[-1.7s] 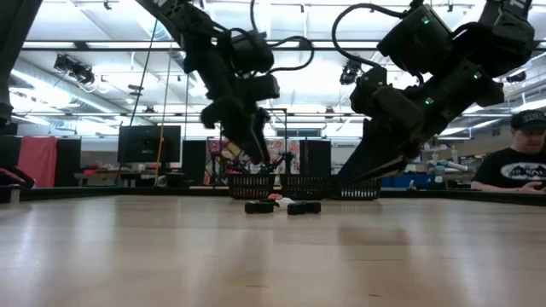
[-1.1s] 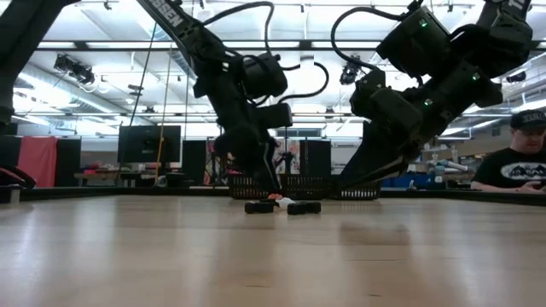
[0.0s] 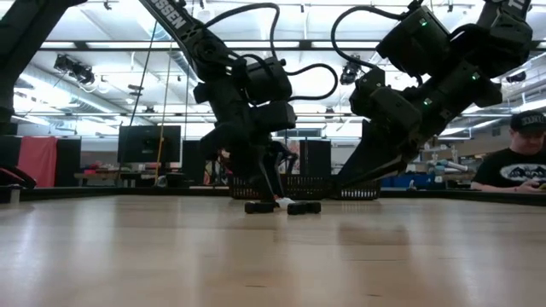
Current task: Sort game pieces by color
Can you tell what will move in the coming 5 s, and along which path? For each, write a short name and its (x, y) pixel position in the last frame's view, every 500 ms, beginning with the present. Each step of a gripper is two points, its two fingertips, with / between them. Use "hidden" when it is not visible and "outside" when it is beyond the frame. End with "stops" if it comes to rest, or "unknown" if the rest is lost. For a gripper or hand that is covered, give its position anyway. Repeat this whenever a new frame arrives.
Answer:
red game piece: (275, 197) hidden hidden (262, 166) (257, 162) hidden hidden hidden hidden hidden hidden
robot's left gripper: (276, 204)/(267, 205) (266, 207)/(261, 209) (259, 202)/(255, 203) (259, 171)/(256, 172) (255, 161)/(254, 163) (258, 174)/(258, 175) (256, 175)/(255, 177) (272, 146)/(266, 146) (272, 177)/(263, 176) (279, 175)/(277, 175) (269, 194)/(268, 197)
robot's right gripper: (342, 181)/(344, 186) (341, 181)/(343, 185) (341, 181)/(343, 185) (342, 181)/(344, 186) (339, 178)/(341, 183) (337, 176)/(340, 182) (339, 178)/(341, 183) (350, 190)/(352, 194) (354, 185)/(356, 189) (352, 180)/(355, 183) (353, 180)/(356, 184)

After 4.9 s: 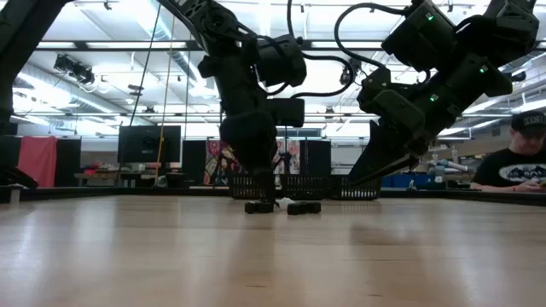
black game piece: (269, 203) (268, 203) (268, 202) (270, 192) (282, 166) (299, 157) (304, 171) hidden hidden hidden hidden
robot's left gripper: (271, 194)/(270, 196) (268, 204)/(266, 208) (266, 206)/(266, 206) (268, 188)/(268, 188) (285, 166)/(286, 166) (296, 167)/(296, 167) (296, 162)/(299, 165) (305, 135)/(307, 136) (226, 134)/(224, 133) (197, 124)/(193, 122) (197, 122)/(193, 121)
robot's right gripper: (353, 181)/(356, 184) (352, 179)/(355, 183) (352, 179)/(355, 183) (353, 180)/(356, 183) (350, 177)/(354, 181) (350, 177)/(353, 180) (350, 177)/(353, 180) (353, 178)/(356, 181) (325, 143)/(326, 146) (300, 125)/(301, 129) (287, 145)/(288, 149)

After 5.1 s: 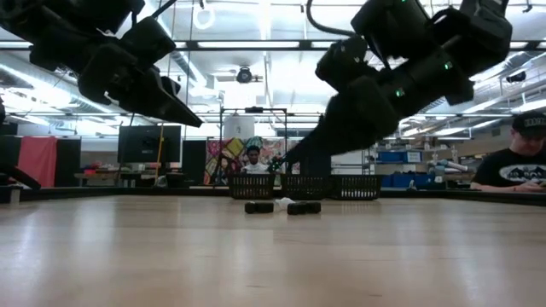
white game piece: (284, 203) (284, 203) (284, 203) hidden hidden (276, 188) (311, 177) hidden hidden hidden hidden
robot's left gripper: (197, 122)/(193, 121) (200, 120)/(196, 120) (199, 123)/(195, 123) (197, 127)/(193, 127) (193, 130)/(189, 130) (196, 126)/(192, 125) (195, 133)/(192, 131) (197, 133)/(196, 131) (196, 134)/(194, 131) (197, 133)/(193, 131) (202, 103)/(188, 100)
robot's right gripper: (293, 159)/(292, 160) (282, 178)/(289, 177) (284, 205)/(293, 199) (290, 207)/(294, 203) (290, 206)/(292, 204) (279, 189)/(280, 188) (312, 179)/(313, 176) (341, 164)/(342, 162) (350, 174)/(353, 172) (341, 171)/(344, 169) (309, 152)/(310, 150)

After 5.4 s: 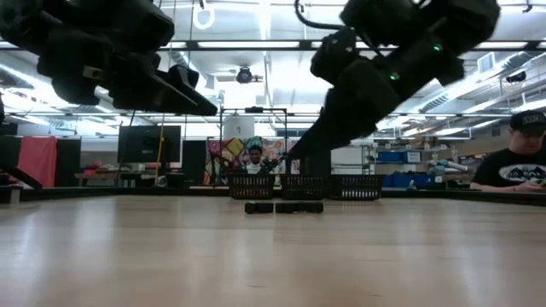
black game piece: (289, 207) (290, 207) (292, 207) (302, 178) (309, 160) hidden hidden hidden hidden hidden hidden
black game piece: (259, 207) (259, 207) (259, 207) (259, 207) (259, 207) (259, 207) (259, 207) (259, 207) (259, 207) (265, 187) (271, 163)
black game piece: (311, 207) (318, 207) (326, 207) (339, 207) (345, 207) stops
robot's left gripper: (211, 109)/(195, 108) (227, 120)/(215, 121) (229, 121)/(218, 120) (227, 125)/(216, 122) (225, 131)/(215, 127) (224, 133)/(214, 129) (220, 140)/(210, 136) (213, 153)/(202, 149) (218, 157)/(211, 155) (216, 159)/(208, 159) (214, 162)/(206, 161)
robot's right gripper: (297, 154)/(297, 157) (294, 210)/(296, 207) (295, 219)/(295, 218) (308, 179)/(308, 178) (304, 161)/(306, 161) (298, 153)/(303, 154) (289, 149)/(293, 151) (276, 142)/(272, 146) (246, 179)/(239, 182) (239, 218)/(233, 216) (244, 211)/(242, 211)

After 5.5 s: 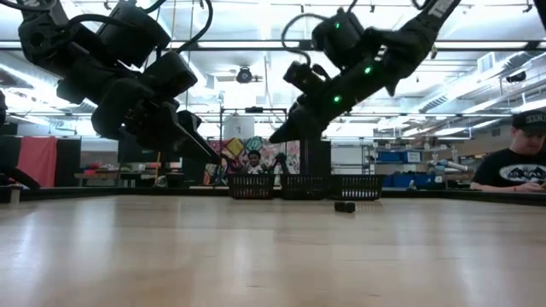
black game piece: (278, 138) (293, 152) hidden hidden hidden hidden hidden hidden hidden hidden hidden
robot's left gripper: (216, 160)/(207, 159) (216, 160)/(208, 160) (214, 163)/(205, 163) (205, 173)/(195, 172) (205, 171)/(196, 171) (223, 146)/(214, 146) (235, 122)/(225, 127) (234, 125)/(223, 129) (228, 135)/(218, 139) (221, 148)/(212, 148) (216, 156)/(208, 154)
robot's right gripper: (272, 142)/(273, 141) (290, 159)/(294, 160) (275, 141)/(279, 143) (275, 151)/(280, 152) (302, 169)/(311, 171) (336, 187)/(337, 186) (326, 200)/(323, 199) (325, 220)/(322, 216) (324, 218)/(323, 217) (307, 182)/(307, 181) (272, 155)/(275, 156)

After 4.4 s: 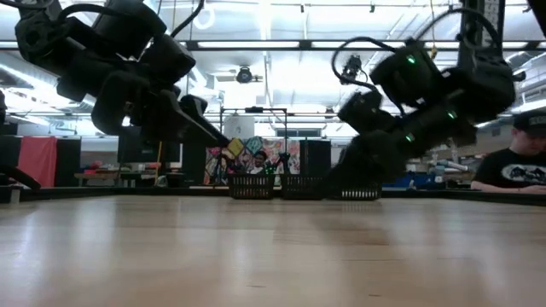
robot's left gripper: (225, 142)/(215, 143) (218, 154)/(209, 152) (213, 161)/(206, 157) (215, 158)/(208, 155) (224, 142)/(217, 140) (221, 109)/(219, 107) (192, 63)/(193, 48) (148, 73)/(150, 65) (138, 89)/(139, 88) (148, 106)/(148, 106) (147, 112)/(148, 112)
robot's right gripper: (314, 191)/(313, 190) (277, 166)/(279, 166) (285, 155)/(288, 156) (289, 156)/(295, 158) (288, 153)/(296, 157) (294, 109)/(300, 113) (341, 45)/(343, 60) (390, 56)/(390, 71) (401, 63)/(400, 77) (412, 70)/(411, 81) (410, 105)/(414, 114)

